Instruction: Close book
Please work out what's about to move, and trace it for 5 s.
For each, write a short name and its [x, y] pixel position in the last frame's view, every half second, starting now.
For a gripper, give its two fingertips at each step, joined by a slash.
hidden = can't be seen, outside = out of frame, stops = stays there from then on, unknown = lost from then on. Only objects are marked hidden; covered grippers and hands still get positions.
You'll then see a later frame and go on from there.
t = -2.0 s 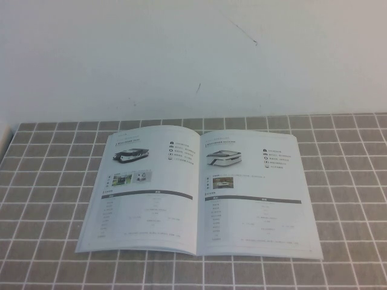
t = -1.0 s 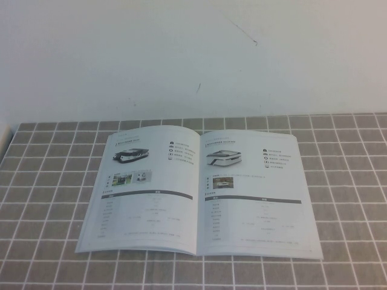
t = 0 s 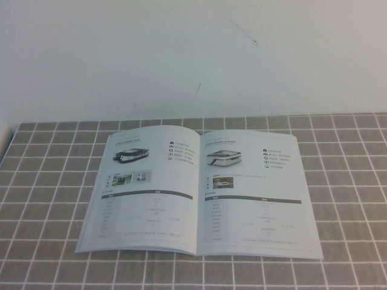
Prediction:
white robot catalogue book: [199, 192] [199, 192] [199, 192] [199, 192] [199, 192] [199, 192] [199, 192] [199, 192] [199, 192] [204, 191] [226, 191]
left gripper: outside outside outside [55, 204]/[58, 214] [96, 188]/[97, 197] [116, 182]/[116, 190] [105, 188]/[104, 197] [104, 189]/[103, 197] [109, 184]/[108, 193] [120, 181]/[119, 189] [158, 151]/[158, 159]
right gripper: outside outside outside [299, 164]/[297, 156] [280, 195]/[277, 187] [269, 214]/[265, 207] [269, 214]/[265, 207] [269, 214]/[265, 207] [269, 214]/[265, 207] [273, 214]/[268, 206] [291, 212]/[285, 205]

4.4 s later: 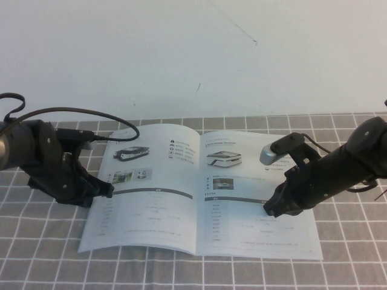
white robot catalogue book: [200, 192] [221, 191] [242, 191] [256, 192] [257, 195] stops
left gripper: [112, 187]/[111, 195] [150, 157]/[150, 165] [188, 127]/[189, 135] [181, 128]/[182, 137] [104, 176]/[106, 185] [41, 216]/[43, 225] [25, 225]/[28, 234] [10, 235]/[13, 243] outside outside outside
right gripper: [269, 214]/[264, 207] [287, 212]/[281, 205] [305, 211]/[298, 203] [316, 210]/[308, 202] outside outside outside outside outside outside outside

